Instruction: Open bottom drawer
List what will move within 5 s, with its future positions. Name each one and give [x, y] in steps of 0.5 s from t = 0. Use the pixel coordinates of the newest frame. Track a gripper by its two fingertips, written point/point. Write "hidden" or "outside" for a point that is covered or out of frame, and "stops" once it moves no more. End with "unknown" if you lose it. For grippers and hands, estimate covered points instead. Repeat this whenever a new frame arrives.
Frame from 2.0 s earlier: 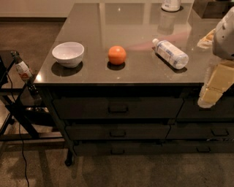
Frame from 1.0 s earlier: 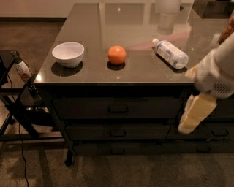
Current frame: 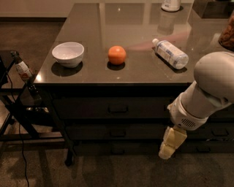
robot gripper with yellow fingers: [164, 157]/[169, 107] [155, 168]/[160, 121] [141, 179]/[147, 135] [138, 179]/[146, 137] [134, 176]/[144, 138] [133, 177]/[143, 140] [131, 180]/[141, 144] [130, 182]/[140, 147] [125, 183]/[136, 151] [120, 184]/[131, 153] [116, 183]/[128, 153]

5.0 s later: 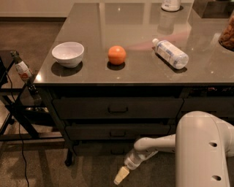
robot gripper with yellow fingers: [116, 183]/[128, 153] [114, 182]/[126, 153] [109, 178]/[121, 150] [106, 175]/[118, 149] [106, 174]/[117, 149] [106, 175]/[117, 150] [106, 176]/[117, 151] [106, 177]/[117, 152] [106, 178]/[117, 153] [106, 179]/[117, 154] [107, 181]/[118, 156]

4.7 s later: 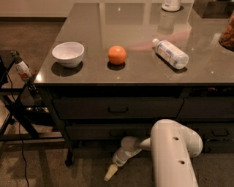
robot gripper with yellow fingers: [106, 180]/[117, 154] [107, 182]/[118, 157] [108, 183]/[118, 158] [108, 185]/[118, 160] [107, 186]/[118, 161] [109, 186]/[120, 168] [111, 186]/[122, 175] [110, 186]/[122, 173] [109, 186]/[120, 165] [109, 186]/[119, 161] [108, 186]/[118, 161]

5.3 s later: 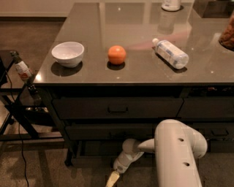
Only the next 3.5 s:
dark gray drawer with black handle: [118, 154] [118, 154] [118, 155] [118, 156] [118, 159] [118, 159] [118, 162] [118, 167]
robot gripper with yellow fingers: [108, 186]/[118, 162] [108, 186]/[118, 163] [108, 186]/[117, 165] [108, 186]/[118, 166] [109, 186]/[118, 171] [110, 186]/[118, 172] [110, 186]/[118, 178] [111, 186]/[119, 185]

